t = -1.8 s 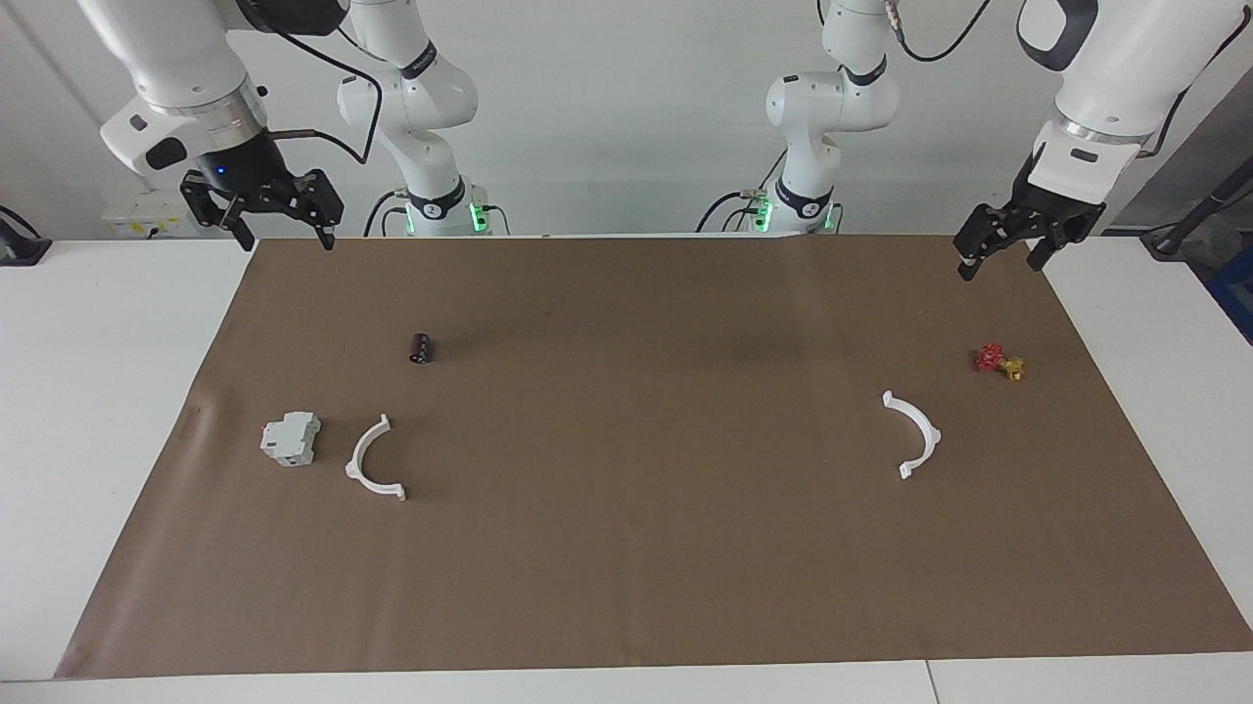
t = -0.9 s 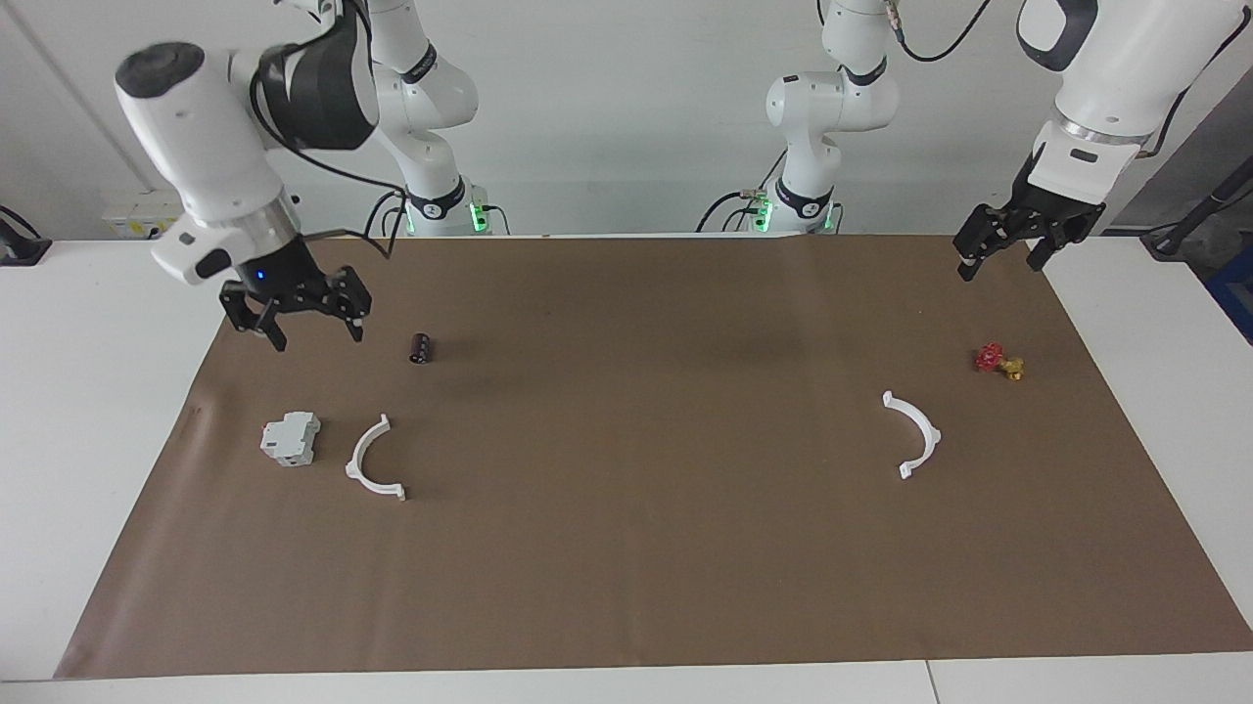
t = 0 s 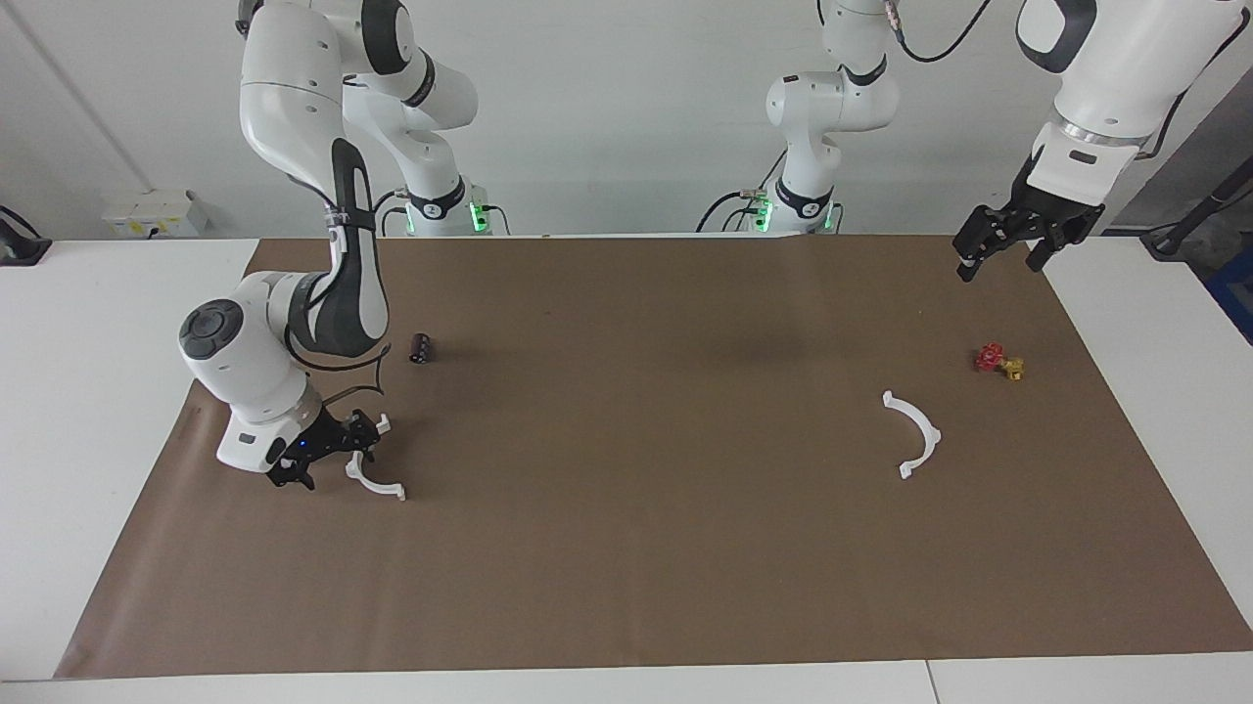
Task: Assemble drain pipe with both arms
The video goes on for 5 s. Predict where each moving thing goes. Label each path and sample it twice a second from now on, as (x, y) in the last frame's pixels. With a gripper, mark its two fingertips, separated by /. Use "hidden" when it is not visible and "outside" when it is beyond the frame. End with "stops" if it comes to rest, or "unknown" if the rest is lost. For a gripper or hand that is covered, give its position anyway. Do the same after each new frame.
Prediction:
white half-ring pipe clamp: (372, 458) (372, 458) (428, 447) (504, 435) (604, 424) (621, 420) stops
robot's left gripper: (971, 274)/(1035, 264) (971, 276)/(1035, 266) (969, 278)/(1033, 267) (970, 279)/(1033, 269) (970, 279)/(1033, 269) (970, 279)/(1033, 269) (970, 279)/(1033, 269) (970, 287)/(1033, 277) (955, 325)/(1014, 315) (929, 380)/(980, 367) (925, 415)/(965, 394)
robot's right gripper: (313, 485)/(367, 460) (335, 483)/(368, 467) (359, 473)/(371, 467) (482, 444)/(495, 442) (587, 426)/(599, 426) (595, 426)/(607, 425) (597, 427)/(609, 426) (585, 420)/(631, 417) (457, 400)/(520, 403) (334, 357)/(399, 364) (278, 313)/(341, 318)

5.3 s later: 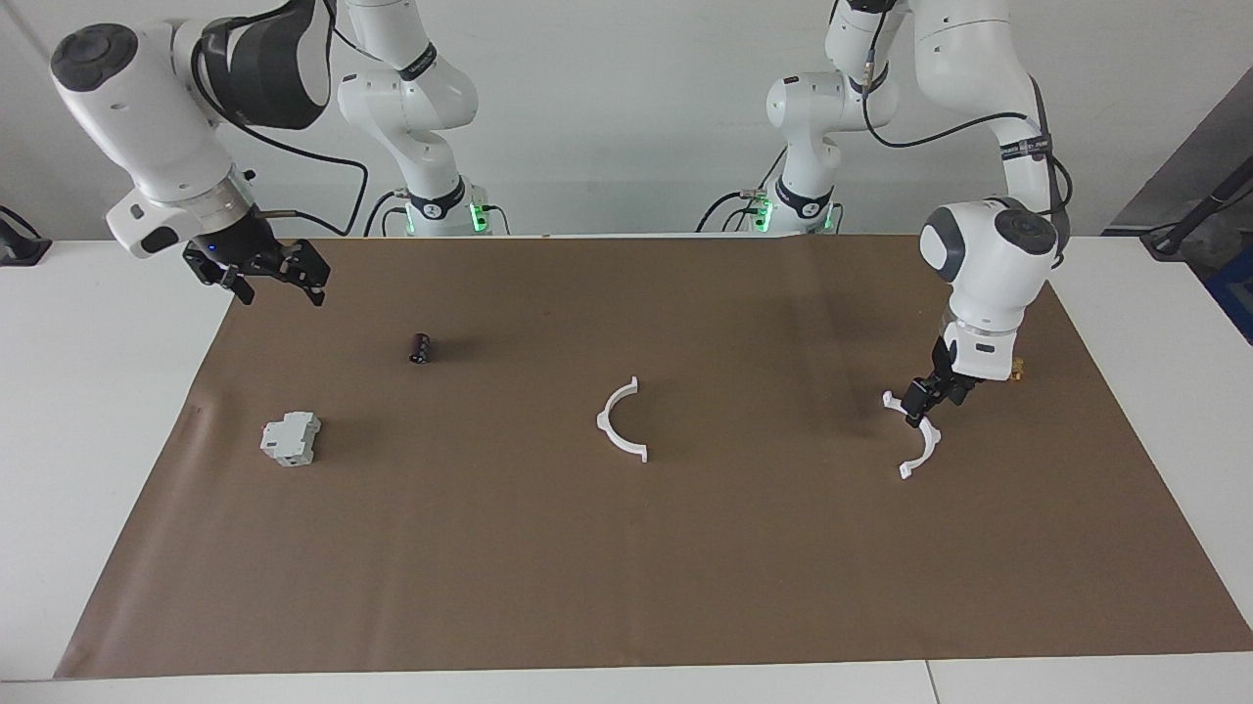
white half-ring pipe clamp: (914, 432) (914, 432) (914, 432) (914, 432) (914, 432) (914, 432) (906, 432) (830, 436) (740, 423) (700, 435) (699, 429)
robot's left gripper: (917, 424)/(956, 402) (909, 425)/(951, 407) (900, 419)/(943, 402) (897, 421)/(939, 404) (895, 424)/(938, 407) (906, 424)/(922, 417) (911, 423)/(915, 421) (830, 424)/(833, 422) (741, 409)/(744, 407) (697, 422)/(700, 420) (702, 414)/(705, 412)
robot's right gripper: (251, 299)/(317, 301) (216, 252)/(292, 252) (238, 276)/(315, 273) (246, 262)/(319, 260) (247, 262)/(320, 260) (250, 262)/(323, 260) (243, 268)/(318, 267) (239, 260)/(314, 259) (253, 248)/(326, 245) stops

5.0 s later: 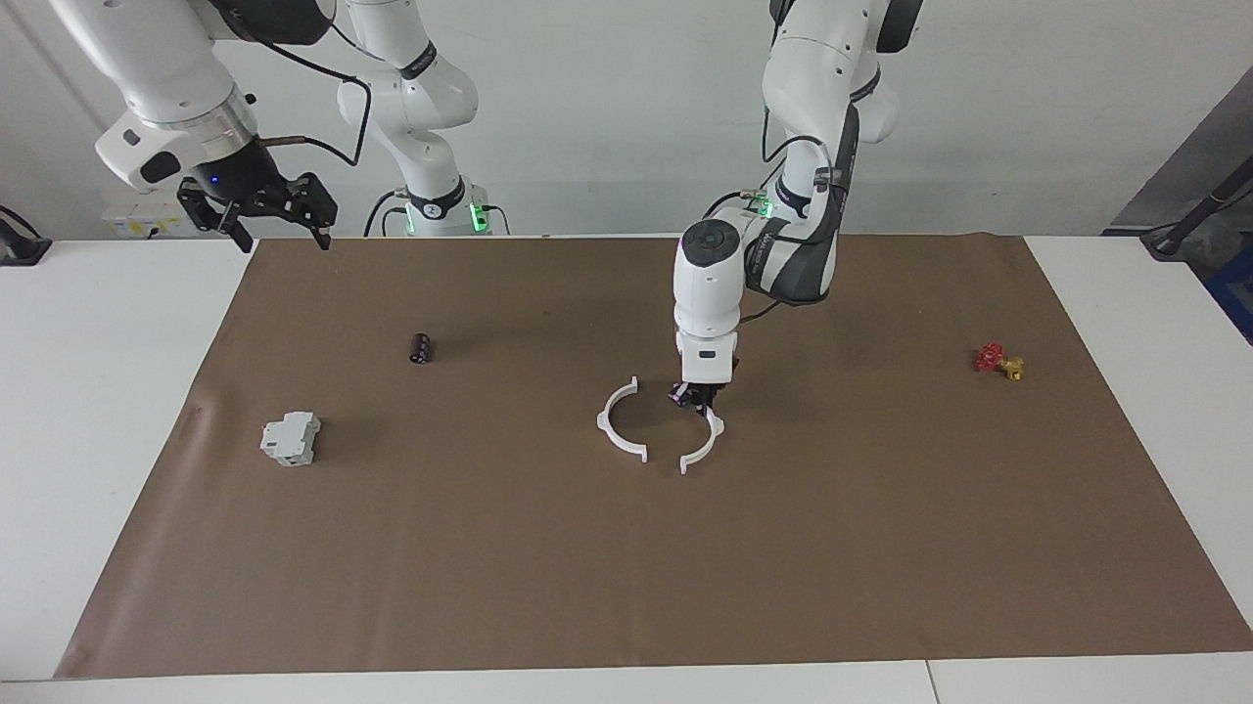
white half-ring pipe clamp: (699, 428) (683, 423) (678, 424) (675, 423) stops
robot's left gripper: (701, 413)/(704, 411) (683, 408)/(686, 406) (679, 413)/(682, 411) (675, 410)/(678, 408) (671, 409)/(674, 407) stops

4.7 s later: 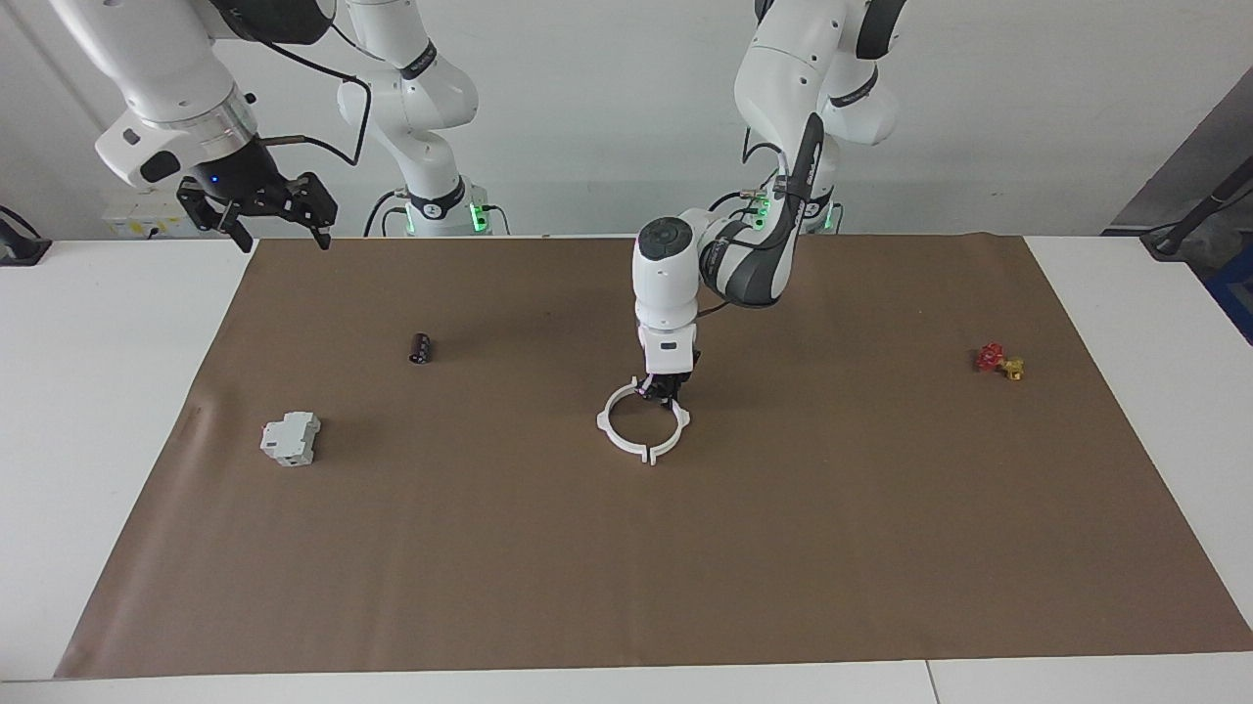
robot's left gripper: (666, 407)/(668, 405) (663, 407)/(665, 404) (663, 407)/(665, 404) (652, 415)/(676, 393) (647, 416)/(681, 386) (669, 404)/(706, 373) (802, 348)/(852, 322) (927, 308)/(988, 297) (927, 306)/(990, 300) (944, 289)/(1007, 282) (947, 274)/(1011, 267)

